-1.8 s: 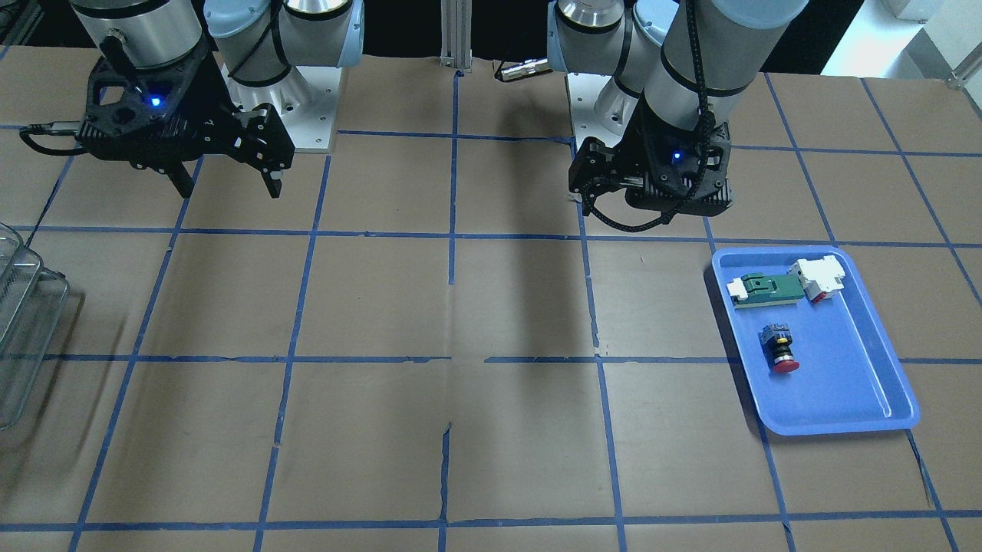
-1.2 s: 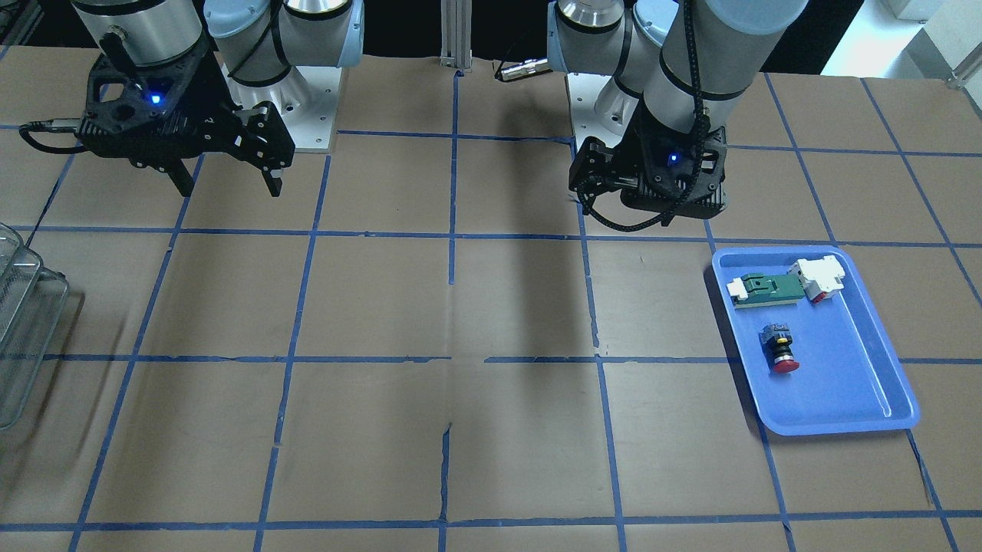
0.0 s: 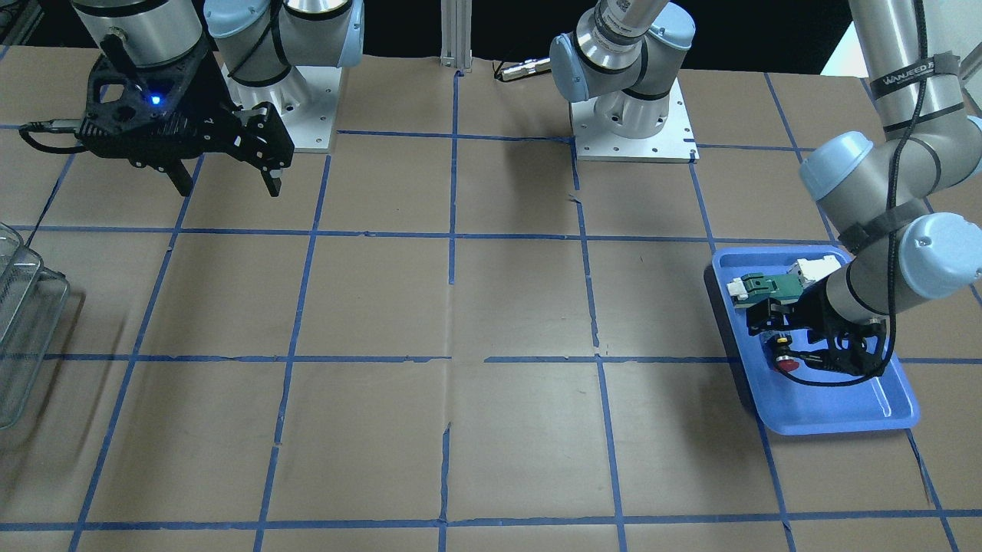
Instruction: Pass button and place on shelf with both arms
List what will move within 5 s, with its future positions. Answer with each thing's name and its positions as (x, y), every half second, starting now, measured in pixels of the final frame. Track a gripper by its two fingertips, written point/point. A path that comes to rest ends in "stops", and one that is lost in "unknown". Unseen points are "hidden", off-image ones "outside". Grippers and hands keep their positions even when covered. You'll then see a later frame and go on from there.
red push button: (779, 348) (779, 348) (779, 348) (778, 357) (764, 366) (689, 362) (601, 353) (474, 332) (401, 309) (363, 285) (332, 252)
robot's left gripper: (803, 337)/(749, 330) (799, 343)/(750, 336) (775, 337)/(744, 332) (774, 339)/(756, 334) (778, 352)/(758, 342) (692, 350)/(674, 333) (581, 350)/(571, 328) (483, 347)/(480, 323) (430, 345)/(430, 322) (371, 304)/(374, 281) (325, 233)/(329, 211)
robot's right gripper: (275, 190)/(194, 190) (276, 190)/(196, 190) (276, 190)/(196, 190) (275, 190)/(194, 191) (270, 193)/(189, 193) (221, 200)/(142, 214) (150, 184)/(73, 223) (184, 148)/(130, 207) (232, 122)/(199, 187) (249, 138)/(229, 199) (266, 150)/(248, 210)

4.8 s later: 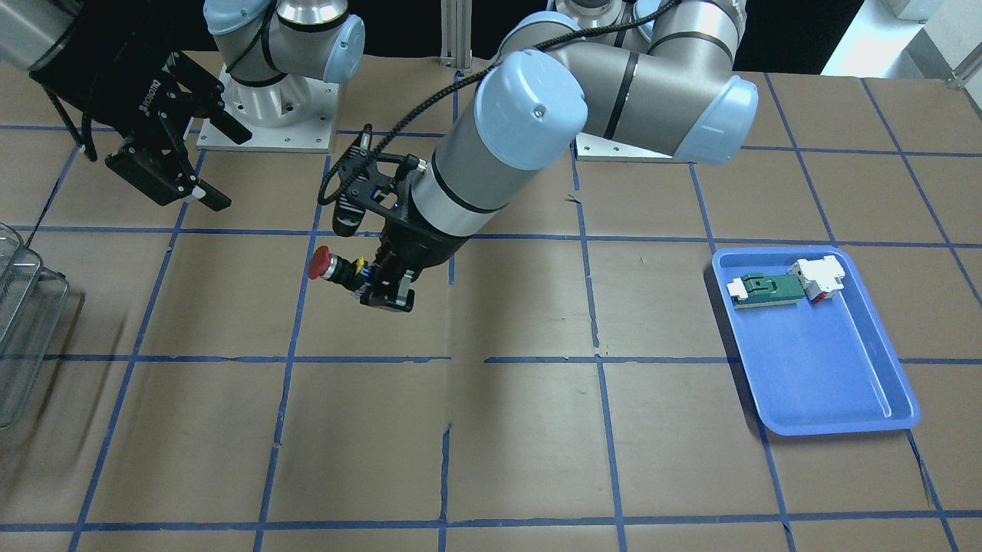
red push button: (341, 271) (321, 225) (301, 178) (288, 142) (292, 136) (293, 132) (295, 129) (300, 127) (303, 130) (306, 133) hidden
robot's left gripper: (338, 259)/(342, 237) (316, 210)/(319, 189) (313, 193)/(317, 172) (320, 181)/(324, 161) (322, 178)/(326, 157) (323, 175)/(327, 155) (323, 172)/(327, 152) (331, 169)/(335, 150) (335, 167)/(339, 147) (338, 175)/(346, 126) (404, 183)/(379, 127)
robot's right gripper: (261, 150)/(242, 210) (268, 148)/(250, 209) (276, 123)/(260, 183) (282, 105)/(265, 165) (293, 95)/(274, 155) (295, 79)/(275, 135) (300, 85)/(282, 142) (303, 100)/(291, 135) (300, 107)/(291, 133) (298, 108)/(289, 133) (272, 135)/(262, 161)

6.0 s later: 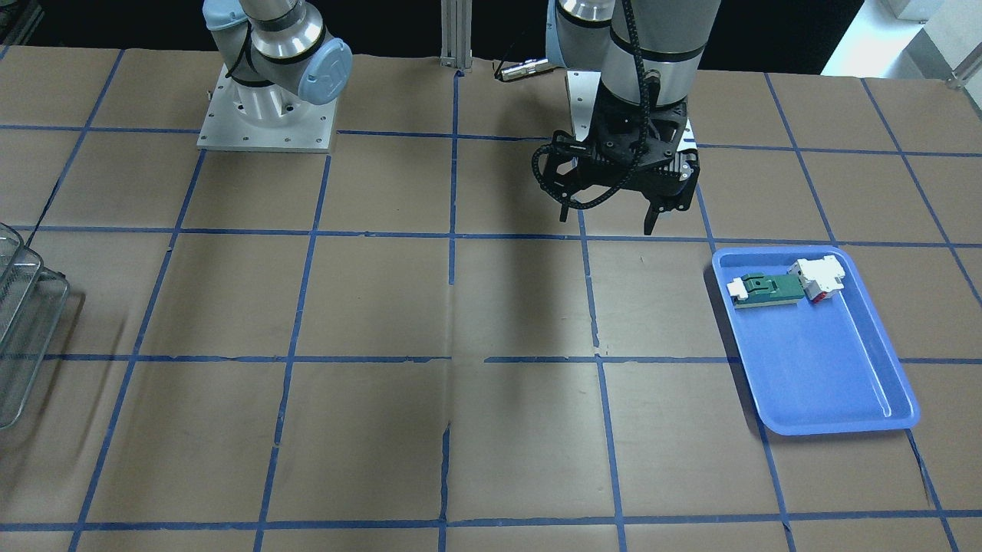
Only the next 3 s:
robot's left gripper: (641, 231)/(565, 219) (667, 221)/(591, 214) (669, 223)/(594, 216) (669, 224)/(595, 216) stops
robot's right gripper: outside outside outside outside outside (105, 227)/(48, 277) (285, 216)/(218, 253)

